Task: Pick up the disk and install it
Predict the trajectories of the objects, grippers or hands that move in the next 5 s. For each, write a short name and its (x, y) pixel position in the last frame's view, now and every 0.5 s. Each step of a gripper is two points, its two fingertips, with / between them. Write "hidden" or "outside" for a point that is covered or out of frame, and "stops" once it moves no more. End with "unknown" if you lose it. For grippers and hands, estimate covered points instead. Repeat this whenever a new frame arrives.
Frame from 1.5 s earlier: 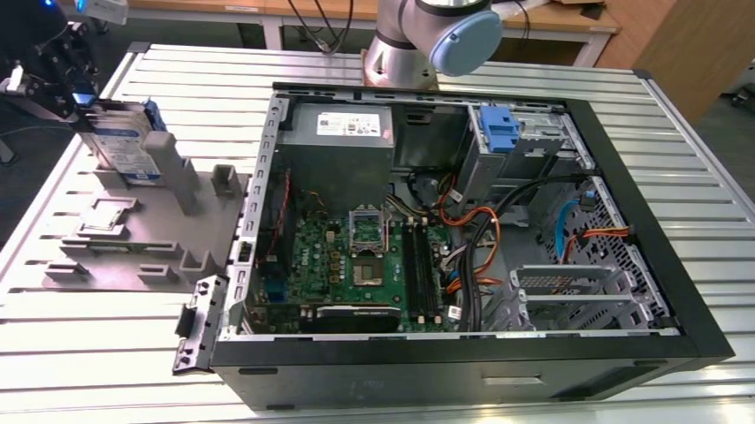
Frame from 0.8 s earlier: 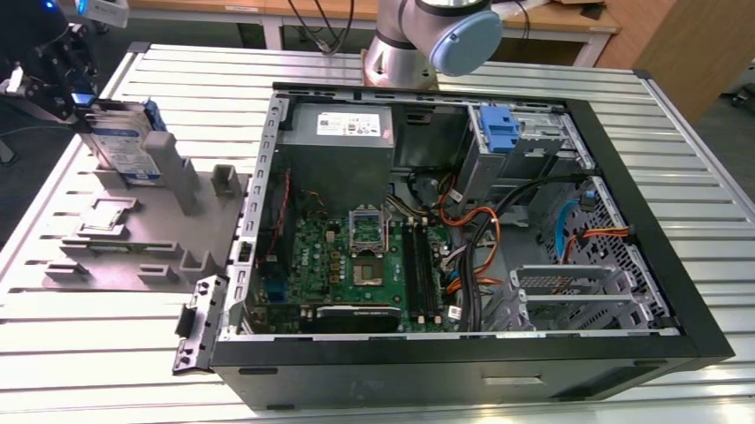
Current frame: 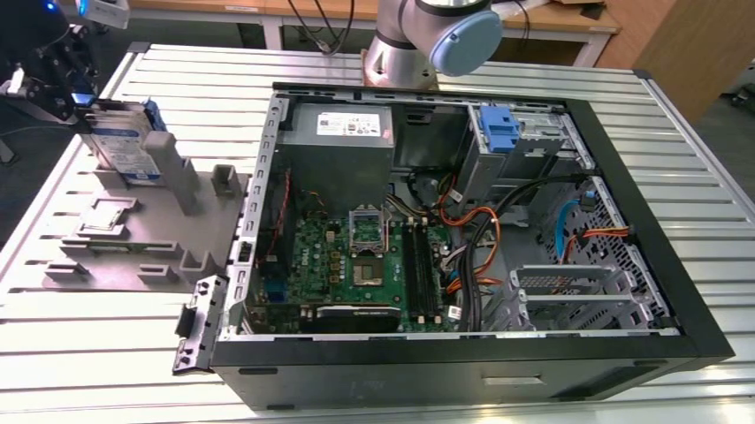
hard disk in blue caddy: (132, 146) (132, 146) (132, 146) (132, 146) (132, 146) (130, 143) (129, 141) (127, 138) (123, 134) (120, 130) (117, 126)
black robot gripper: (83, 127)/(93, 111) (83, 127)/(93, 112) (84, 127)/(93, 113) (84, 126)/(92, 113) (84, 126)/(92, 114) (82, 123)/(89, 111) (80, 121)/(87, 109) (77, 118)/(84, 106) (72, 112)/(79, 101) (68, 107)/(75, 95) (63, 102)/(70, 90)

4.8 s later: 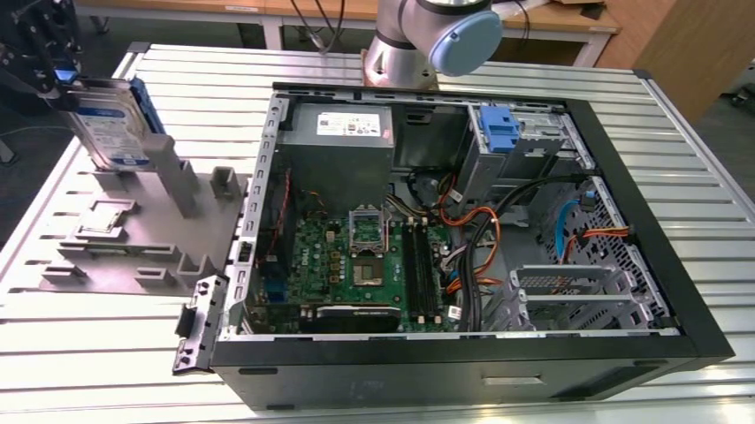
hard disk in blue caddy: (118, 127) (115, 124) (113, 120) (111, 117) (109, 116) (107, 113) (101, 104) (96, 97) (91, 90) (87, 84) (84, 78)
black robot gripper: (65, 104)/(72, 92) (61, 100)/(68, 88) (57, 96)/(64, 84) (54, 93)/(61, 81) (53, 91)/(60, 79) (50, 88)/(57, 76) (42, 78)/(49, 66) (36, 69)/(43, 57) (29, 61)/(37, 49) (24, 53)/(31, 41) (19, 46)/(26, 34)

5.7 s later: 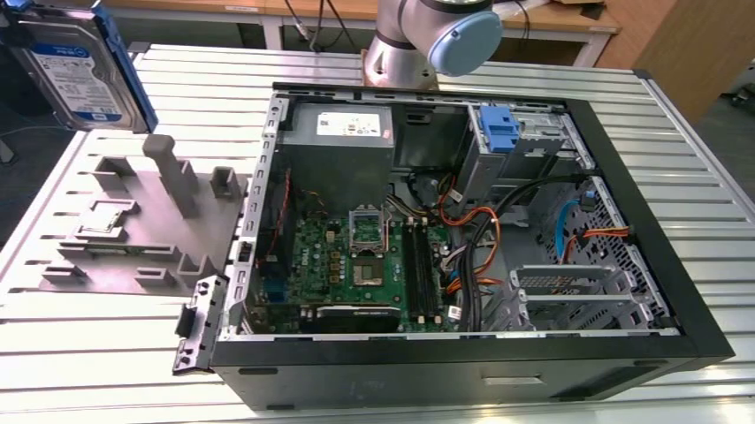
hard disk in blue caddy: (79, 71) (76, 67) (73, 63) (69, 57) (66, 52) (62, 45) (58, 39) (55, 34) (52, 30) (50, 27) (48, 25)
black robot gripper: (13, 38)/(20, 26) (10, 33)/(17, 21) (7, 28)/(14, 16) (3, 21)/(9, 10) (0, 14)/(5, 4) outside outside outside outside outside outside

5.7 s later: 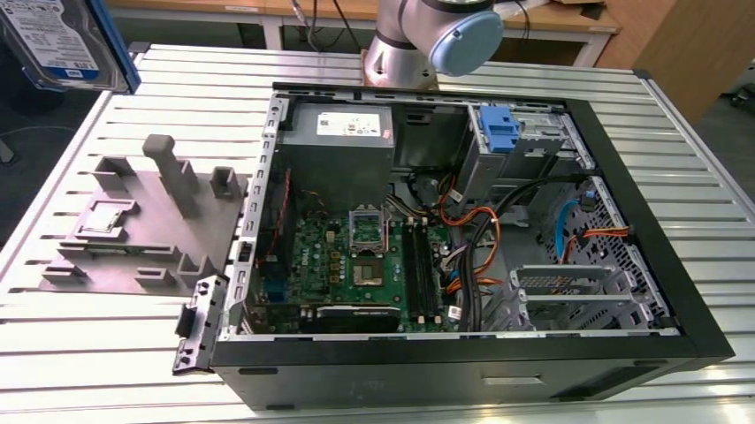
hard disk in blue caddy: (46, 21) (46, 20) (43, 16) (38, 7) (30, 1) (29, 1) (24, 3) (20, 5) (18, 6) (20, 7) (29, 7)

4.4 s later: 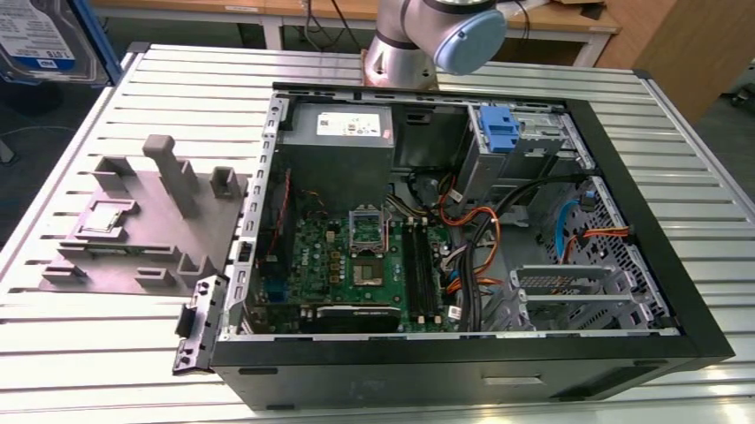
hard disk in blue caddy: (18, 7) (27, 7) (39, 7) (55, 8) (70, 8) (84, 9) (96, 9) (113, 9) (128, 10) (142, 11) (151, 11)

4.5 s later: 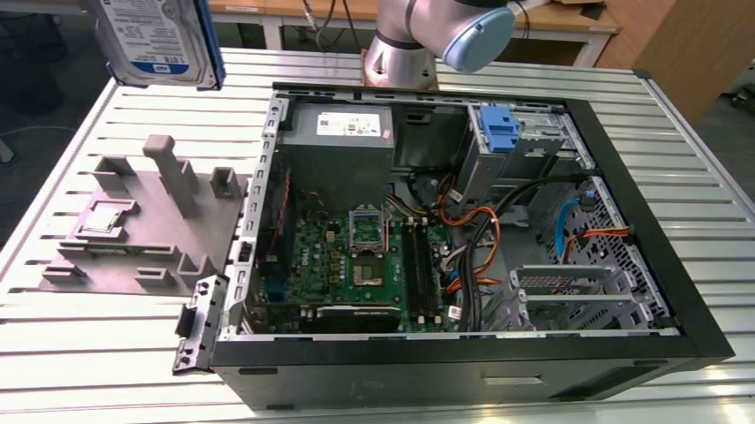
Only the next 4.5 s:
hard disk in blue caddy: (142, 11) (151, 11) (160, 11) (160, 13) (159, 16) (156, 22) (157, 25) (161, 26) (165, 25) (168, 25)

